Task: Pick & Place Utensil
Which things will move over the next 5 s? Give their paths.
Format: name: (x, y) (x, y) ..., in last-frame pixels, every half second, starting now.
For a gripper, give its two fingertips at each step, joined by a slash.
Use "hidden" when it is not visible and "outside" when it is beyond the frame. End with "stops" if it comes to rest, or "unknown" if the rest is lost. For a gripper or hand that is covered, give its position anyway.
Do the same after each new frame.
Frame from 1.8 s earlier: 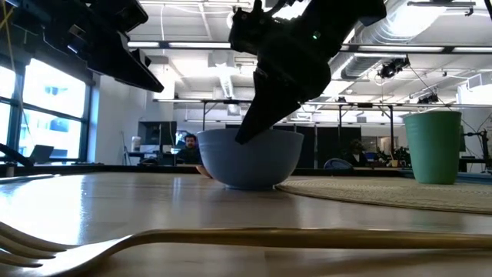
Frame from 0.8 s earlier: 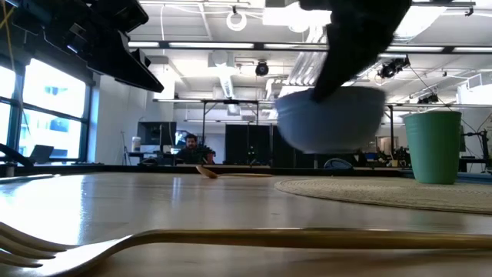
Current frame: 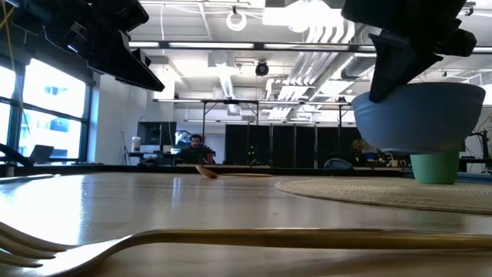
blue bowl: (418, 118) (420, 134) (423, 150) (422, 157) (419, 158) stops
robot's right gripper: (372, 101)/(372, 101) (368, 120)/(368, 120) (368, 134)/(368, 134) (368, 143)/(369, 142) (366, 144)/(371, 142) (347, 114)/(360, 113) (287, 60)/(298, 68) (205, 19)/(217, 48) (33, 5)/(85, 55) outside/(18, 41) (42, 198)/(117, 178)

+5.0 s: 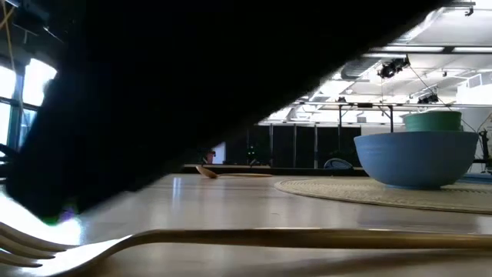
gold fork: (246, 243) (246, 243) (246, 243) (248, 242) (293, 143) (378, 54) (440, 59) (447, 106) (449, 132) (449, 139) (449, 141)
robot's left gripper: (160, 86)/(155, 81) (158, 87)/(153, 82) (158, 87)/(153, 82) (158, 87)/(153, 82) (158, 87)/(153, 82) (155, 87)/(149, 81) (153, 86)/(146, 79) (153, 84)/(146, 77) (149, 90)/(142, 83) stops
robot's right gripper: (42, 198)/(117, 178) (185, 264)/(193, 233) (232, 271)/(227, 246) (232, 259)/(231, 255) (240, 177)/(240, 177) (368, 41)/(368, 42) (440, 65)/(440, 65) (449, 111)/(450, 110) (447, 138)/(448, 138) (444, 151)/(445, 150) (440, 152)/(444, 149)

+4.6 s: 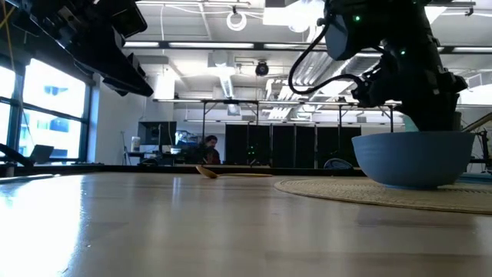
robot's left gripper: (148, 90)/(142, 83) (148, 90)/(142, 83) (148, 90)/(143, 83) (166, 99)/(165, 93) (198, 108)/(202, 105) (216, 133)/(221, 130) (221, 162)/(230, 161) (219, 171)/(228, 172) (217, 175)/(221, 176) (215, 177)/(216, 177) (206, 174)/(206, 175)
robot's right gripper: (441, 151)/(443, 150) (440, 150)/(445, 147) (415, 114)/(424, 115) (330, 60)/(337, 68) (259, 26)/(265, 35) (248, 30)/(255, 36) (247, 30)/(253, 37) (247, 30)/(253, 37) (247, 30)/(253, 37) (245, 28)/(251, 36) (251, 26)/(257, 34)

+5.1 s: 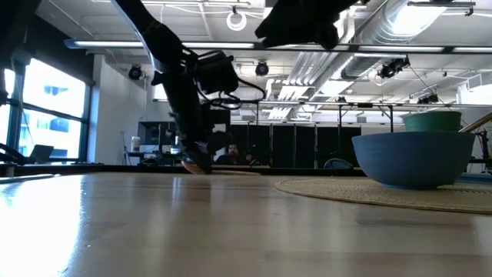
gold spoon: (220, 170) (194, 157) (187, 132) (181, 116) (194, 95) (204, 87) (225, 80) (248, 73) (275, 68) (348, 88) (381, 94)
robot's left gripper: (204, 170)/(204, 170) (186, 163)/(186, 163) (175, 137)/(175, 137) (172, 119)/(172, 119) (183, 103)/(183, 103) (191, 96)/(191, 96) (191, 96)/(191, 96) (191, 97)/(197, 97) (161, 62)/(165, 59) stops
robot's right gripper: (256, 36)/(262, 44) (261, 45)/(269, 53) (236, 76)/(247, 83) (210, 71)/(221, 86) (207, 63)/(219, 82) (219, 70)/(226, 80) (220, 69)/(221, 71) (218, 73)/(219, 74) (270, 41)/(271, 42) (328, 59)/(328, 60) (350, 68)/(350, 68)

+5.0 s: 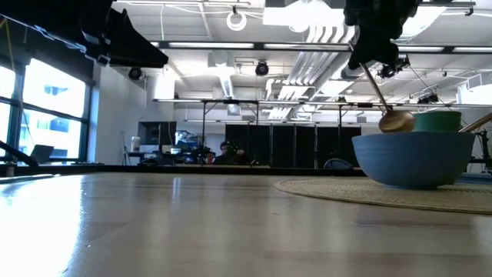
gold spoon: (381, 92) (387, 110) (383, 122) (375, 133) (372, 139) (373, 143) stops
robot's left gripper: (162, 61)/(165, 58) (162, 62)/(165, 58) (160, 67)/(163, 63) (160, 67)/(162, 63) (159, 70)/(161, 66) (155, 67)/(155, 62) (138, 59)/(137, 51) (89, 79)/(83, 68) (41, 111)/(22, 102) outside outside
robot's right gripper: (348, 67)/(349, 68) (355, 88)/(355, 88) (351, 109)/(351, 110) (340, 126)/(341, 127) (336, 133)/(336, 134) (334, 134)/(336, 135) (332, 120)/(335, 122) (309, 62)/(311, 65) (291, 4)/(292, 12) (289, 12)/(290, 19) (288, 14)/(291, 20)

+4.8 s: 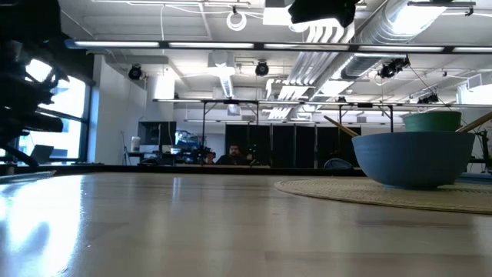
blue knife: (15, 178) (9, 179) (2, 178) (51, 152) (100, 125) (131, 110) (149, 101) (166, 93) (181, 87) (194, 81) (198, 78)
robot's left gripper: outside outside outside (38, 152)/(34, 152) (138, 107)/(136, 107) (170, 69)/(169, 69) (180, 46)/(179, 45) (192, 32)/(192, 31) (198, 7)/(198, 6) (213, 5)/(212, 4) outside
robot's right gripper: (288, 14)/(290, 20) (288, 15)/(291, 21) (289, 6)/(291, 13) (252, 30)/(255, 36) (240, 57)/(244, 61) (228, 59)/(232, 64) (218, 52)/(222, 58) (206, 38)/(212, 45) (203, 40)/(215, 52) (199, 23)/(215, 39) (199, 10)/(206, 20)

